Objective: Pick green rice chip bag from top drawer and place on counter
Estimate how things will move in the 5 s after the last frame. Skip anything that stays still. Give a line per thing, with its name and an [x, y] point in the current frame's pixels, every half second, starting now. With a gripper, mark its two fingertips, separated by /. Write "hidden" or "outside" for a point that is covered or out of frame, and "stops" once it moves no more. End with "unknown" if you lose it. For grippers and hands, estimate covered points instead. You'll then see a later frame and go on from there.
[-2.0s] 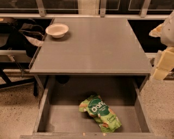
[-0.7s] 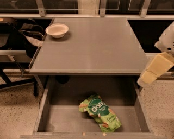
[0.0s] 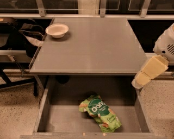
robot gripper: [135, 86]/[156, 52] [132, 89]/[151, 57] [124, 95]/[142, 65] [118, 100]/[136, 72] [115, 104]/[133, 76] [112, 106]/[132, 80] [110, 109]/[130, 84] [109, 110]/[130, 84] [108, 111]/[130, 88] [106, 113]/[126, 92] [103, 115]/[122, 95]

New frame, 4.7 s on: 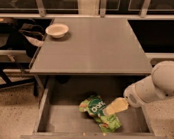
green rice chip bag: [100, 113] [100, 113] [100, 113] [100, 113] [100, 113] [101, 113] [101, 113] [102, 112] [102, 109] [102, 109] [102, 107]
robot gripper: [105, 113]/[125, 93] [102, 116]/[121, 95] [98, 118]/[117, 98] [96, 120]/[113, 100] [96, 120]/[113, 101] [98, 118]/[110, 104] [101, 117]/[107, 107] [103, 114]/[106, 109] [104, 111]/[106, 106] [104, 111]/[107, 106] [105, 110]/[108, 104]

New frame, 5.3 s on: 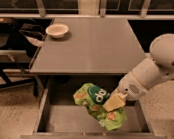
green rice chip bag: [101, 106] [101, 101] [101, 98] [99, 94] [96, 82] [92, 69] [92, 58] [96, 50] [101, 44] [100, 44] [98, 44]
robot gripper: [105, 108]/[108, 102] [106, 103]/[108, 96] [106, 100]/[108, 93] [104, 96]/[107, 90] [101, 84]/[104, 78] [99, 73]/[102, 67] [98, 62]/[101, 56] [101, 55]/[104, 49] [105, 48]/[107, 42] [104, 47]/[106, 42] [102, 47]/[105, 42]

